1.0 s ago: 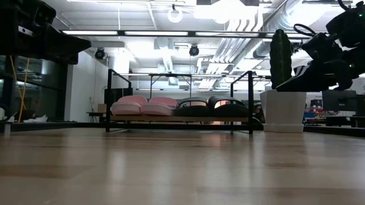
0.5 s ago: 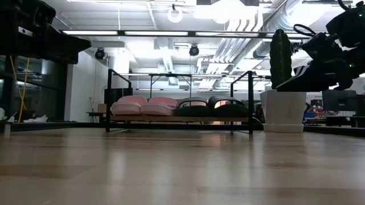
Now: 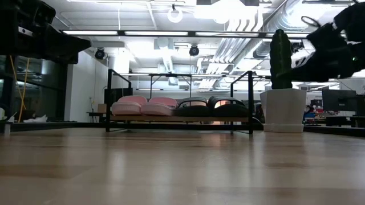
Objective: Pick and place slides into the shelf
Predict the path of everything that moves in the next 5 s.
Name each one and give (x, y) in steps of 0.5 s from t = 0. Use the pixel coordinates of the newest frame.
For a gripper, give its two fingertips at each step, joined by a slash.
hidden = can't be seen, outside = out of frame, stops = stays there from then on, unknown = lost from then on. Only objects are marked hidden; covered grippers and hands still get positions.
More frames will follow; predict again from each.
robot's right gripper: (277, 82)/(277, 82) (280, 53)/(280, 53) (281, 53)/(280, 53) (280, 53)/(280, 53) (280, 53)/(280, 53) (280, 56)/(280, 56) stops

